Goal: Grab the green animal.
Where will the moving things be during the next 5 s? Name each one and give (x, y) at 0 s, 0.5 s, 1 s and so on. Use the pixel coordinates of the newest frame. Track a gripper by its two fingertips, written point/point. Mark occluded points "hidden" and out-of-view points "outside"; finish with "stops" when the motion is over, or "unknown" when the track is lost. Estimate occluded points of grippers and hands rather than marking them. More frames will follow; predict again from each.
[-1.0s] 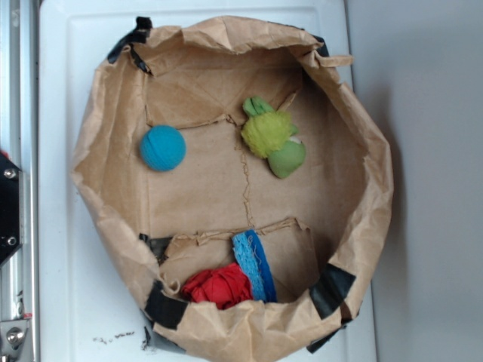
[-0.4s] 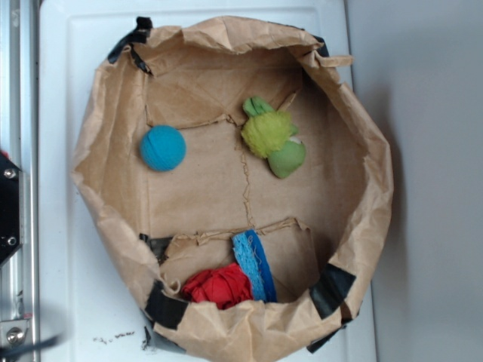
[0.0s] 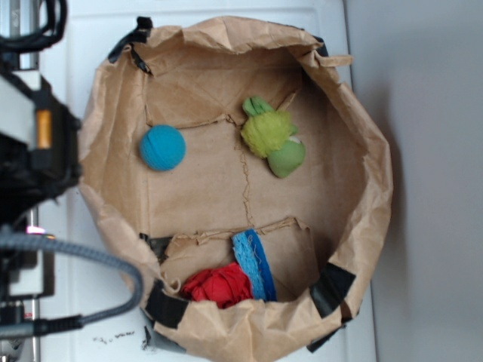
robot's right gripper: (36, 151)/(35, 277) (129, 146)/(114, 259) (211, 110)/(184, 209) (210, 106)/(173, 192) (237, 103)/(202, 181) (251, 121)/(212, 191) (272, 133)/(230, 192) (315, 118)/(279, 175) (275, 108)/(252, 143) (231, 101)/(220, 120) (239, 87)/(209, 138)

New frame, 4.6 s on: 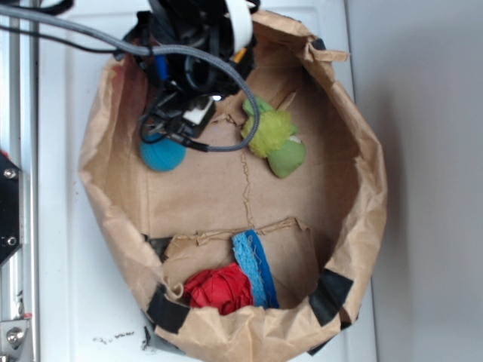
green plush animal: (273, 138) (273, 138) (273, 138) (273, 138) (273, 138) (273, 138) (273, 138) (274, 137) (275, 134) (275, 124) (275, 118)
robot's right gripper: (226, 98)/(211, 122) (264, 82)/(233, 140) (268, 90)/(234, 150) (266, 91)/(231, 151) (267, 90)/(232, 150) (267, 91)/(231, 150) (275, 128)/(239, 189) (294, 132)/(261, 191) (308, 128)/(273, 182) (293, 128)/(268, 166) (288, 126)/(262, 167)

